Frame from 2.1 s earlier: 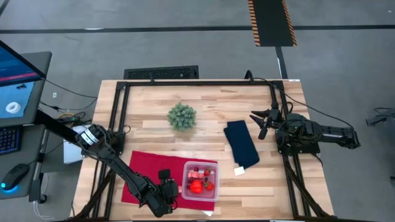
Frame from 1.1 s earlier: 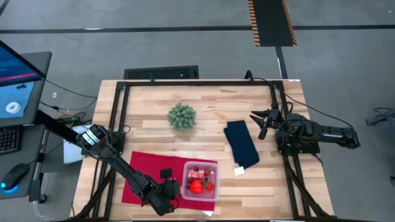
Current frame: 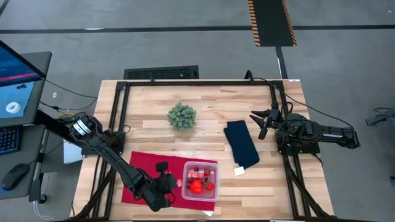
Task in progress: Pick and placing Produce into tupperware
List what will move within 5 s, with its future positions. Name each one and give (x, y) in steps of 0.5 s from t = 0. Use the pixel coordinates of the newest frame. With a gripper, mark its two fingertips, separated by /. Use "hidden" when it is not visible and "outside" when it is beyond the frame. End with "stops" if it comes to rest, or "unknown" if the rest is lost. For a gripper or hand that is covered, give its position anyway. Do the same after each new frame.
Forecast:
small pink produce piece: (178, 183) (186, 181) (192, 182) (194, 179) stops
robot's left gripper: (177, 183)/(177, 184) (184, 180)/(184, 181) (190, 181)/(189, 183) (190, 174)/(190, 182) (172, 177)/(173, 186) (154, 181)/(159, 189) (145, 183)/(157, 189) (142, 190)/(156, 188) (142, 191)/(156, 187) (139, 191)/(155, 186) (139, 190)/(155, 184)

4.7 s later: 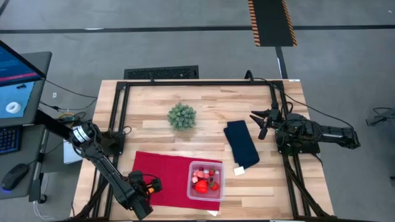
orange fruit wedge: (149, 189) (149, 189) (149, 189) (149, 189) (149, 189) (149, 189) (149, 189) (150, 190) (157, 186) (165, 181) hidden
robot's left gripper: (139, 191)/(155, 186) (139, 190)/(155, 184) (140, 191)/(156, 187) (140, 191)/(156, 187) (141, 192)/(156, 188) (141, 192)/(156, 188) (141, 192)/(155, 188) (141, 191)/(155, 187) (147, 186)/(161, 183) (163, 180)/(178, 180) (179, 180)/(193, 181)

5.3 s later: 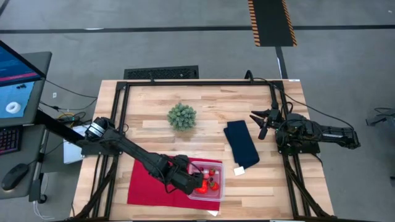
robot's left gripper: (184, 179)/(198, 181) (192, 180)/(207, 184) (195, 179)/(210, 184) (197, 176)/(211, 181) (197, 175)/(213, 180) (196, 169)/(212, 176) (190, 154)/(206, 162) (201, 152)/(204, 155) (209, 156)/(209, 156) (220, 200)/(220, 200) (244, 170)/(244, 170)

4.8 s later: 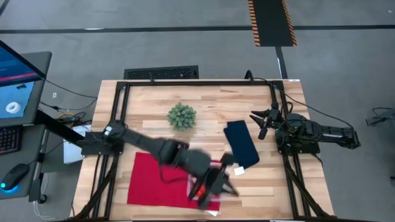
robot's left gripper: (236, 200)/(236, 200) (252, 164)/(252, 164) (227, 149)/(227, 149) (200, 140)/(200, 140) (176, 133)/(176, 133) (166, 128)/(166, 128) (158, 122)/(158, 122) (149, 119)/(149, 119) (150, 119)/(150, 119) (150, 119)/(150, 119) (150, 123)/(150, 123)
robot's right gripper: (250, 115)/(251, 112) (250, 115)/(251, 112) (250, 115)/(251, 112) (250, 115)/(251, 112) (250, 115)/(251, 112) (250, 115)/(251, 112) (248, 119)/(249, 116) (252, 138)/(251, 133) (252, 138)/(251, 133) (248, 132)/(248, 127) (248, 130)/(248, 126)

